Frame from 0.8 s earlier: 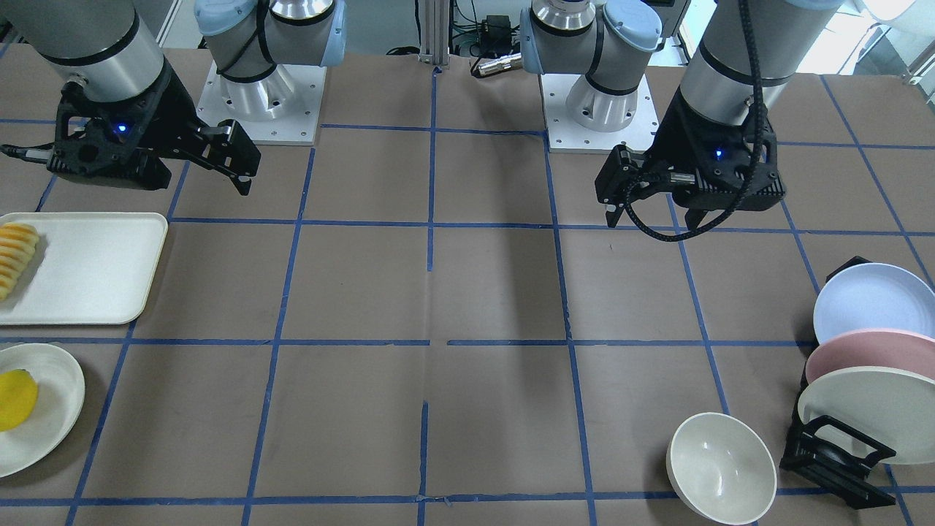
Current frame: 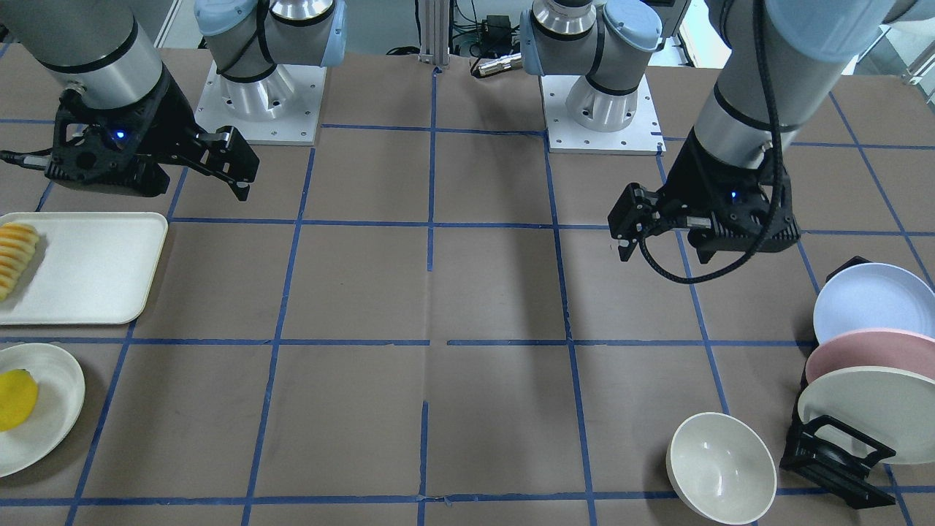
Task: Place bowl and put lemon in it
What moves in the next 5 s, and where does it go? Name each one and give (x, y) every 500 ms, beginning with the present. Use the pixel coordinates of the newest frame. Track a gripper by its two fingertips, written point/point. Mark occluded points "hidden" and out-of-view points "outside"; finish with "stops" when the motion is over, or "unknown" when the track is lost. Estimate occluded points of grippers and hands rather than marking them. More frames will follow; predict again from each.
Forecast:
white bowl: (722, 468) (722, 468) (722, 468) (722, 468) (722, 468) (713, 468) (704, 463) (632, 426) (537, 378) (442, 329) (418, 317)
yellow lemon: (12, 399) (12, 399) (12, 399) (12, 399) (12, 399) (12, 399) (12, 399) (27, 389) (47, 376) (67, 363) (131, 352)
robot's left gripper: (697, 260)/(625, 257) (751, 372)/(680, 369) (796, 450)/(733, 450) (791, 464)/(733, 463) (770, 465)/(716, 464) (750, 469)/(727, 469) (741, 467)/(741, 467) (678, 420)/(678, 420) (539, 345)/(539, 345) (461, 322)/(461, 322) (463, 320)/(461, 320)
robot's right gripper: (243, 195)/(170, 187) (170, 259)/(100, 248) (64, 328)/outside (29, 374)/outside (17, 394)/outside (30, 402)/outside (35, 405)/outside (13, 396)/outside (8, 373)/outside (85, 371)/(38, 362) (129, 361)/(80, 355)

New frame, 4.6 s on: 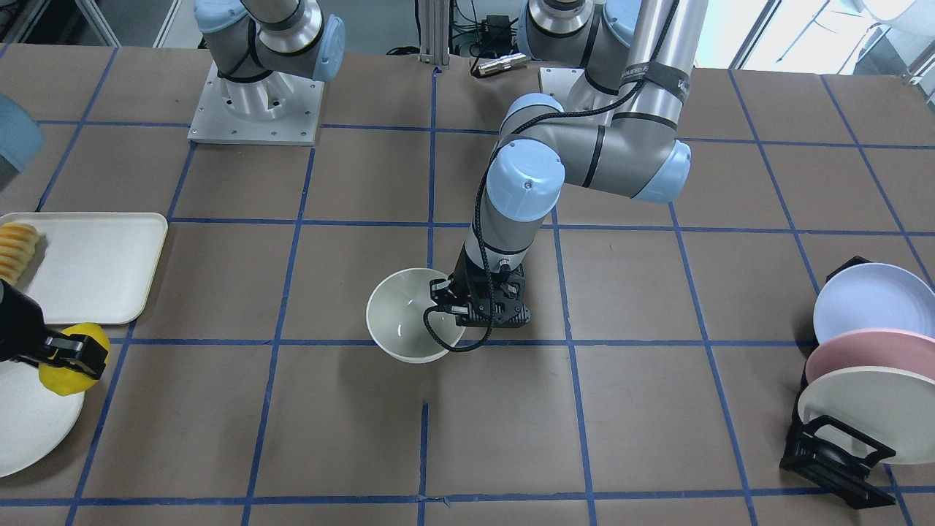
yellow lemon: (73, 359) (152, 349) (231, 339) (308, 332) (383, 326) (413, 325) (417, 325) stops
robot's left gripper: (460, 320)/(460, 320) (467, 321)/(457, 321) (508, 335)/(459, 333) (595, 299)/(531, 295) (655, 238)/(585, 235) (659, 229)/(589, 226) stops
robot's right gripper: (96, 368)/(49, 360) (147, 358)/(98, 352) (244, 346)/(196, 340) (341, 328)/(296, 322) (413, 321)/(373, 314) (433, 327)/(395, 320) (433, 328)/(396, 322) (435, 329)/(380, 320) (374, 318)/(314, 309) (281, 264)/(214, 253) (263, 223)/(195, 212)

